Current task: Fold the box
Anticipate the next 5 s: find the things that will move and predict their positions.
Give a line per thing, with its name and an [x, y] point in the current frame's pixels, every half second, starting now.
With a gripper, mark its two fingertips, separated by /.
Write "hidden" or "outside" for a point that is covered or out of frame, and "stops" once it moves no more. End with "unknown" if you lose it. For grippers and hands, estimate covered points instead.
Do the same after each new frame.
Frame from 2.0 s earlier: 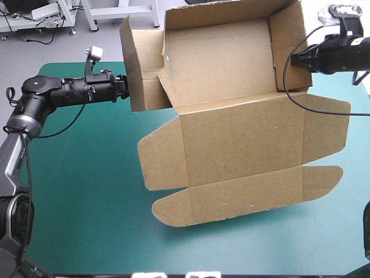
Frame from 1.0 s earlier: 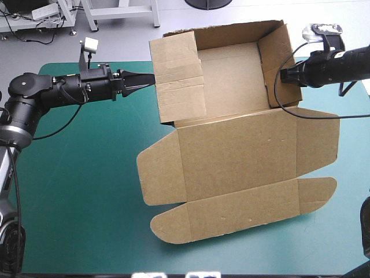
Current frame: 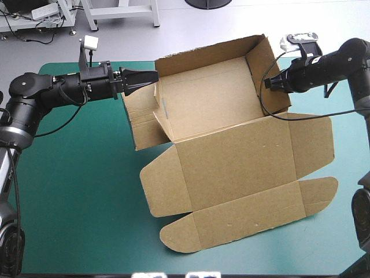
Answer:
brown cardboard box: [227, 144] [233, 136] [239, 116] [228, 116] [229, 125] [233, 126] [236, 126] [235, 132] [233, 133] [224, 136] [210, 139]
left gripper: [158, 74]/[158, 78] [131, 52]/[131, 57] [93, 63]/[93, 67] [127, 82]/[127, 86] [151, 78]/[151, 81] [156, 74]/[156, 78] [161, 71]/[161, 75] [168, 73]/[168, 77] [170, 80]/[170, 84] [160, 81]/[165, 88] [147, 79]/[157, 89]
right gripper: [269, 83]/[274, 82] [277, 80]/[282, 78] [298, 69]/[302, 67] [287, 68]/[292, 67] [282, 72]/[287, 71] [285, 72]/[290, 71] [287, 72]/[292, 71] [281, 76]/[287, 75] [278, 77]/[284, 75] [264, 78]/[269, 77] [245, 80]/[250, 79]

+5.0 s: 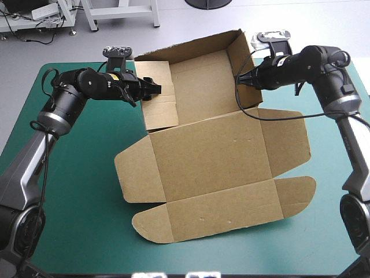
brown cardboard box: [212, 140] [206, 141] [190, 158] [181, 176] [181, 190] [185, 190] [186, 186] [187, 181] [187, 177] stops
left gripper: [147, 79]/[157, 90] [143, 79]/[155, 87] [134, 92]/[144, 96] [131, 109]/[139, 111] [133, 124]/[140, 125] [131, 126]/[152, 133] [132, 119]/[153, 126] [133, 110]/[151, 115] [134, 101]/[149, 105] [126, 127]/[136, 145] [117, 156]/[122, 191]
right gripper: [246, 80]/[251, 78] [242, 85]/[247, 84] [232, 103]/[237, 102] [223, 119]/[229, 118] [221, 130]/[226, 129] [213, 137]/[236, 128] [214, 130]/[238, 119] [216, 121]/[238, 110] [218, 112]/[238, 101] stops

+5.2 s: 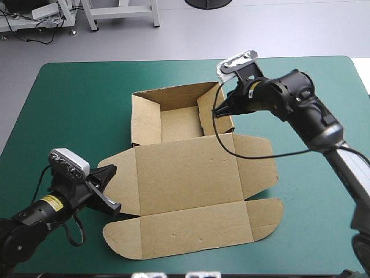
brown cardboard box: [187, 176] [187, 176] [187, 176] [190, 176] [227, 163] [264, 151] [298, 139] stops
left gripper: [114, 167]/[117, 206] [114, 162]/[117, 203] [116, 162]/[119, 203] [117, 165]/[120, 204] [116, 164]/[119, 204] [115, 163]/[118, 203] [115, 162]/[118, 203] [115, 163]/[119, 204] [115, 162]/[118, 204] [114, 169]/[118, 211] [114, 179]/[118, 222]
right gripper: [220, 113]/[240, 100] [215, 121]/[236, 110] [213, 112]/[234, 104] [222, 115]/[229, 113] [267, 112]/[273, 111] [312, 109]/[318, 110] [353, 107]/[360, 109] [352, 100]/[369, 100] [335, 69]/[354, 69] [309, 99]/[338, 91] [282, 161]/[325, 140]

